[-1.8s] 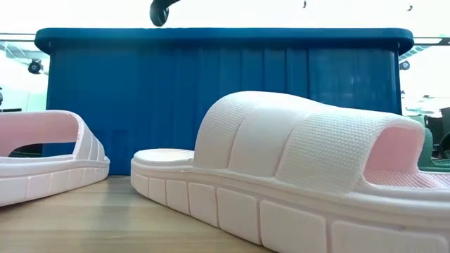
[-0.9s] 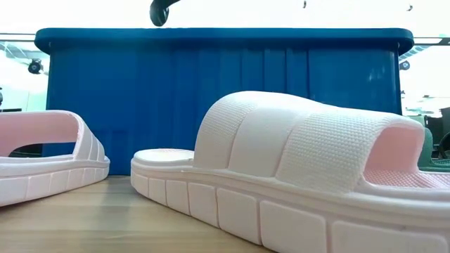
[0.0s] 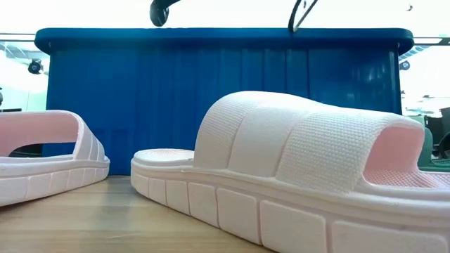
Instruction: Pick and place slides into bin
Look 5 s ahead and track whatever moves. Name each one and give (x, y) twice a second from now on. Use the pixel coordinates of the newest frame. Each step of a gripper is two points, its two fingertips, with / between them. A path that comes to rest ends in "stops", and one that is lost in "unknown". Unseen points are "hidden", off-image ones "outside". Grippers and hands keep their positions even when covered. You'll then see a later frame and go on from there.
black slide sandal: (447, 149) (447, 149) (447, 149) (447, 149) (448, 148) (449, 148) hidden hidden (436, 39) hidden hidden

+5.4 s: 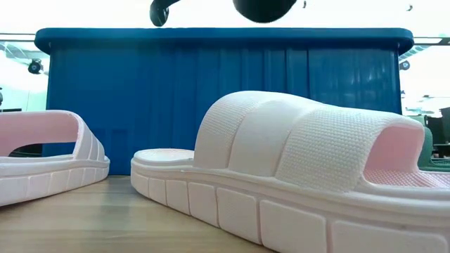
black slide sandal: (265, 2) (282, 19) (292, 36) hidden hidden hidden hidden hidden hidden hidden hidden
right gripper: outside outside (289, 35)/(300, 35) (288, 68)/(299, 68) (288, 93)/(300, 93) (290, 105)/(302, 105) (291, 110)/(303, 110) (292, 116)/(305, 116) (290, 109)/(310, 109) (286, 102)/(315, 102) (288, 95)/(319, 95)

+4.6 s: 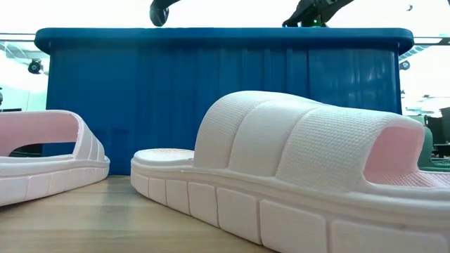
right gripper: (285, 100)/(316, 100) (288, 93)/(320, 93) (291, 86)/(323, 86) (296, 64)/(331, 60) (301, 42)/(339, 35) (304, 30)/(343, 20) outside outside outside outside outside

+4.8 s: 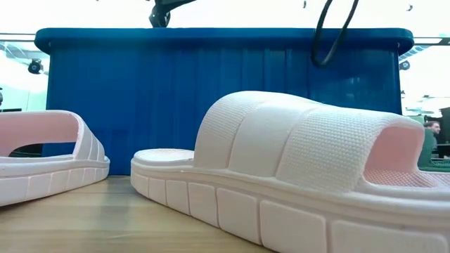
green slide sandal: hidden hidden hidden hidden hidden hidden hidden hidden (282, 3) (262, 14) (266, 30)

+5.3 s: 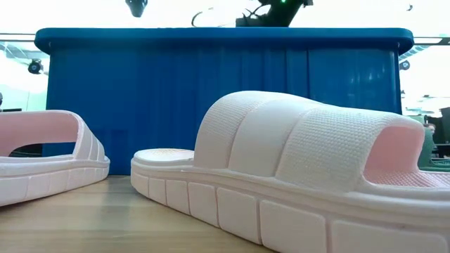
right gripper: (255, 55)/(266, 56) (253, 86)/(265, 88) (254, 112)/(265, 113) (257, 122)/(268, 124) (260, 126)/(271, 127) (260, 128)/(273, 129) (259, 128)/(275, 129) (255, 124)/(275, 126) (250, 120)/(275, 122) (246, 116)/(274, 118) (246, 115)/(274, 116)

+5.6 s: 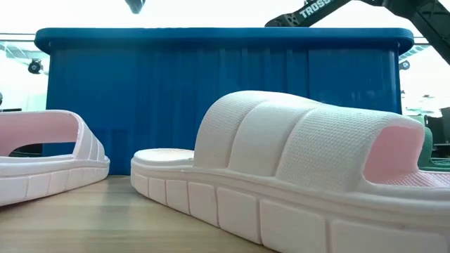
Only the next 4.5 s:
right gripper: (246, 112)/(274, 114) (245, 111)/(273, 112) (243, 112)/(271, 114) (243, 112)/(271, 114) (244, 86)/(273, 87) (245, 59)/(276, 60) outside outside outside (378, 4)/(434, 17)

